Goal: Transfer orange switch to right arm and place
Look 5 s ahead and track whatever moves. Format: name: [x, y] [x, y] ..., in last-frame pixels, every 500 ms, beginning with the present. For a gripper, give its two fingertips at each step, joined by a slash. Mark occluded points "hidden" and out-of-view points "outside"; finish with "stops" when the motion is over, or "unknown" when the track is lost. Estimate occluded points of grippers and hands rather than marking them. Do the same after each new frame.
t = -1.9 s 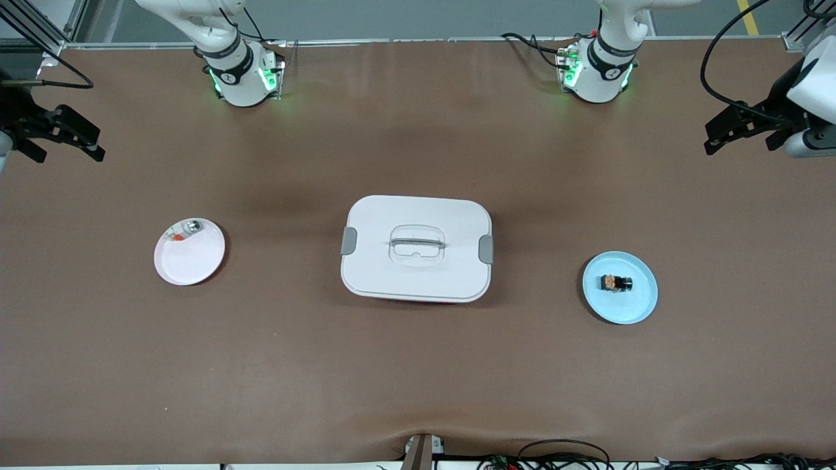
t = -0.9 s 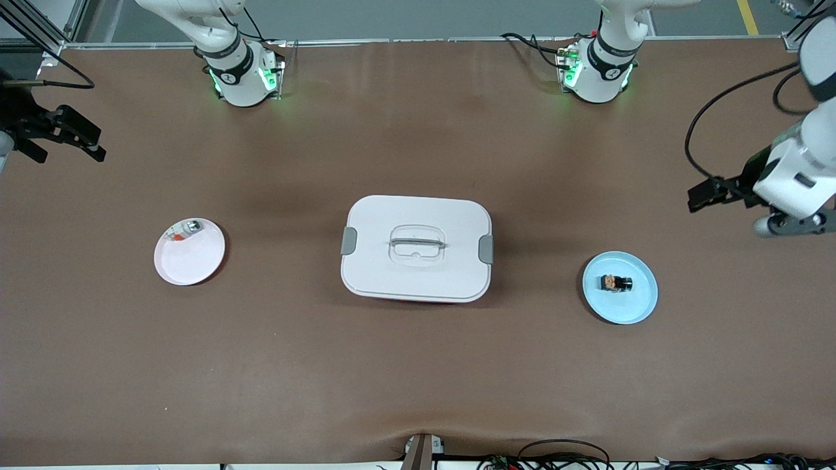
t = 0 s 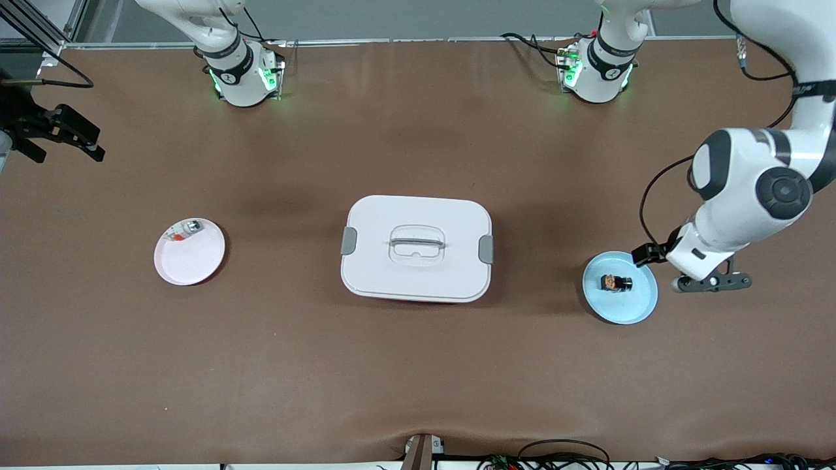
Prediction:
orange and black switch: [617, 283] [617, 283] [617, 283] [618, 283] [623, 282] [637, 275] [634, 261] [581, 244] [498, 224] [432, 212] [405, 209]
robot's left gripper: [638, 265]/[679, 262] [616, 280]/[654, 280] [603, 281]/[639, 282] [598, 282]/[632, 283] [612, 284]/[639, 287] [628, 274]/[657, 276] [623, 259]/[654, 258] [575, 246]/[604, 238] [489, 221]/[516, 208] [415, 212]/[438, 192] [389, 215]/[407, 191]
robot's right gripper: [46, 159]/[101, 157] [46, 159]/[101, 157] [47, 159]/[102, 158] [47, 159]/[102, 158] [48, 159]/[102, 158] [48, 159]/[102, 158] [58, 160]/[113, 157] [86, 161]/[142, 154] [192, 138]/[244, 131] [298, 139]/[342, 135] [330, 154]/[360, 153]

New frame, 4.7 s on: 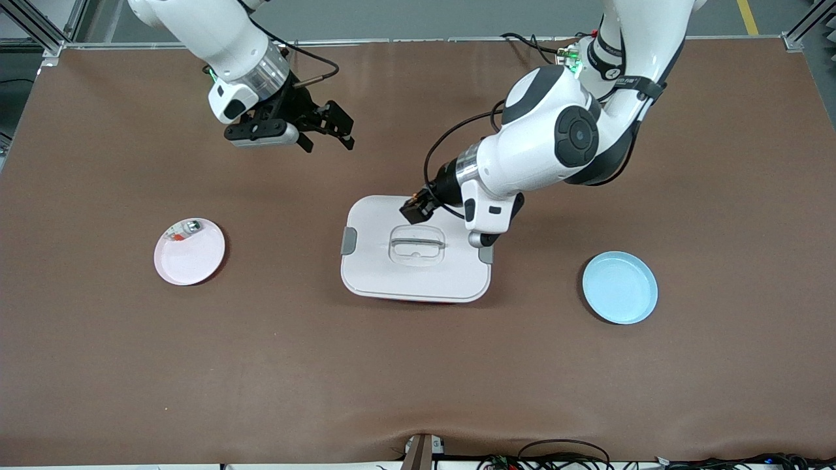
orange and black switch: [413, 210] [400, 209] [390, 207] [389, 206] [389, 206] [388, 206] [388, 206] [388, 206] [388, 206] [381, 208] [300, 198]
robot's left gripper: [404, 211]/[425, 190] [383, 214]/[401, 190] [380, 212]/[397, 187] [380, 214]/[397, 189] [380, 216]/[395, 190] [379, 216]/[395, 189] [379, 216]/[395, 189] [378, 216]/[394, 189] [377, 216]/[393, 190] [387, 230]/[406, 194] [465, 268]/[484, 232]
robot's right gripper: [312, 148]/[351, 146] [335, 162]/[364, 161] [350, 188]/[379, 189] [363, 196]/[394, 193] [375, 198]/[407, 194] [376, 201]/[408, 197] [384, 206]/[411, 204] [395, 210]/[408, 209] [395, 210]/[408, 209] [387, 207]/[400, 206] [298, 184]/[312, 177]

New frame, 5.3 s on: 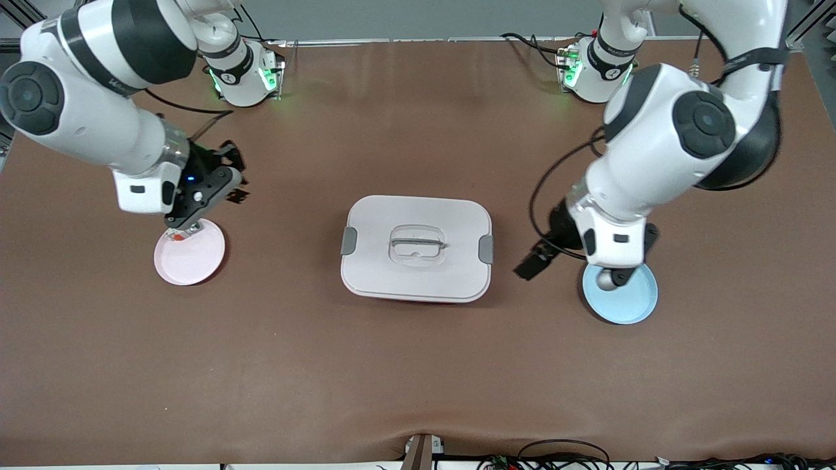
orange and black switch: [236, 195] [172, 224] [178, 234] [185, 243] [192, 252] stops
robot's left gripper: [516, 272]/[543, 240] [613, 262]/[655, 237] [666, 223]/[719, 204] [684, 197]/[740, 186] [694, 175]/[749, 169] [684, 174]/[738, 168] [694, 169]/[749, 164] [703, 166]/[758, 160] stops
robot's right gripper: [233, 192]/[246, 181] [164, 228]/[172, 213] [169, 245]/[174, 232] [180, 256]/[184, 244] [187, 261]/[190, 248] [191, 262]/[193, 250] [192, 261]/[194, 249] [187, 271]/[193, 245] [165, 284]/[176, 251] [145, 288]/[177, 264] [143, 288]/[181, 280]

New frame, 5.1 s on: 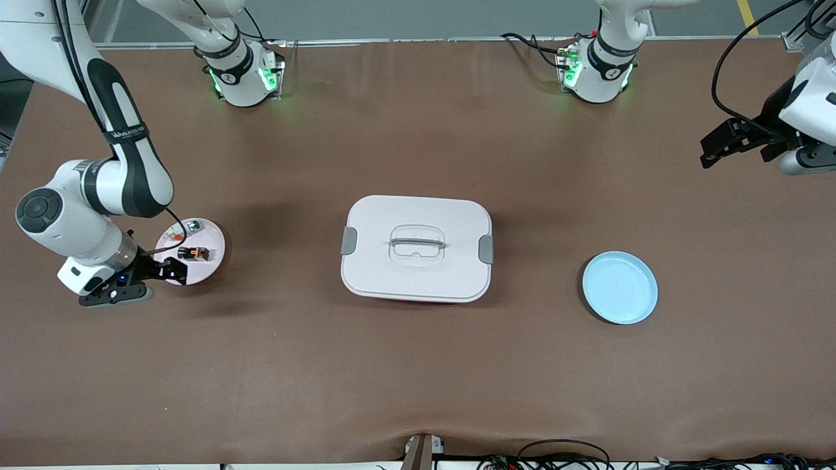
robot's left gripper: [705, 164]/[760, 158] [705, 164]/[761, 158] [708, 160]/[765, 154] [710, 157]/[767, 151] [712, 155]/[769, 148] [711, 152]/[767, 145] [712, 151]/[769, 145] stops
robot's right gripper: [143, 288]/[182, 281] [136, 296]/[175, 293] [111, 288]/[155, 286] [65, 255]/[115, 254] [43, 244]/[97, 243] [36, 242]/[91, 242] [31, 236]/[88, 236] [18, 220]/[77, 219] [33, 209]/[89, 206] [34, 211]/[89, 209] [37, 194]/[92, 192]

